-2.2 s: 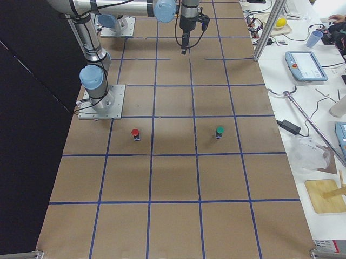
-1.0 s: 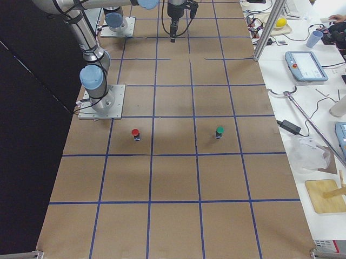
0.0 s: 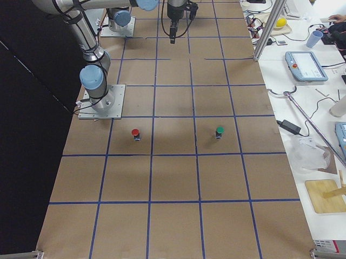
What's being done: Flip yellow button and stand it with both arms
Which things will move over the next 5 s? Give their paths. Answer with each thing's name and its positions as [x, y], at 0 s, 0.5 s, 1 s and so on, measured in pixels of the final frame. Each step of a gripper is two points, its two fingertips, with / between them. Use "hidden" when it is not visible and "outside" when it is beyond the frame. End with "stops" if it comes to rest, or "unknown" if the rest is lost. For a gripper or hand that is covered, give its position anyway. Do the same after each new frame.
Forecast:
robot's left gripper: [184, 3]/[183, 8] [181, 8]/[179, 13] [179, 8]/[178, 13] [177, 10]/[177, 12] [178, 11]/[177, 13] [178, 17]/[177, 18] [178, 22]/[178, 21] [177, 21]/[177, 18] [176, 19]/[177, 15] [175, 17]/[176, 12] [174, 15]/[175, 10]
robot's right gripper: [175, 33]/[173, 43] [175, 33]/[172, 44] [177, 28]/[170, 39] [179, 25]/[169, 35] [180, 25]/[169, 35] [180, 25]/[169, 34] [181, 25]/[169, 34] [184, 27]/[170, 36] [185, 26]/[170, 33] [185, 23]/[169, 28] [186, 20]/[170, 25]

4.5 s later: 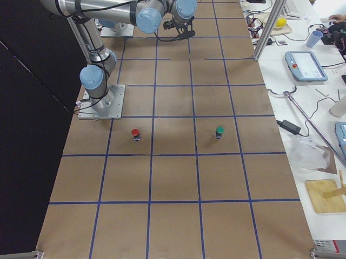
yellow push button: hidden hidden hidden hidden hidden hidden hidden [175, 31] [176, 43] [178, 59] [181, 70]
robot's left gripper: [175, 17]/[176, 12] [174, 15]/[175, 10] [174, 15]/[174, 10] [174, 14]/[174, 9] [173, 13]/[174, 9] [173, 13]/[173, 8] [173, 15]/[174, 4] [174, 15]/[175, 2] [180, 13]/[180, 7] [181, 5]/[181, 7] outside/[182, 0]
robot's right gripper: [185, 23]/[169, 28] [185, 20]/[170, 25] [185, 19]/[170, 22] [184, 19]/[171, 22] [181, 19]/[174, 21] [181, 19]/[174, 21] [182, 18]/[175, 19] [184, 23]/[177, 26] [180, 43]/[175, 48] [185, 56]/[182, 62] [187, 67]/[185, 72]

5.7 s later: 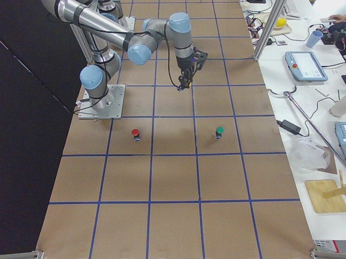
yellow push button: [184, 86] [184, 95] [184, 104] [184, 110] [184, 115] [184, 120] [183, 124] [181, 127] [179, 129] [177, 131] [177, 131]
robot's right gripper: [191, 82]/[188, 87] [189, 94]/[186, 99] [190, 103]/[187, 108] [192, 109]/[188, 113] [193, 117]/[189, 121] [190, 118]/[186, 122] [189, 121]/[184, 125] [186, 125]/[181, 128] [183, 127]/[178, 130] [182, 129]/[177, 132] [182, 130]/[177, 133]

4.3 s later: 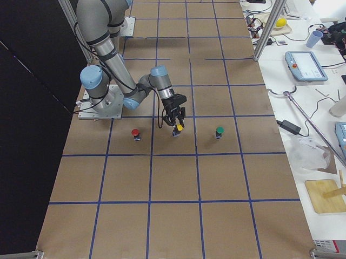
robot's right gripper: [183, 129]/[177, 132] [182, 130]/[177, 133] [183, 129]/[176, 133] [185, 125]/[173, 133] [187, 125]/[175, 132] [186, 117]/[174, 124] [192, 108]/[181, 117] [195, 88]/[186, 97] [187, 53]/[183, 64] [176, 44]/[173, 54] [175, 43]/[173, 53]

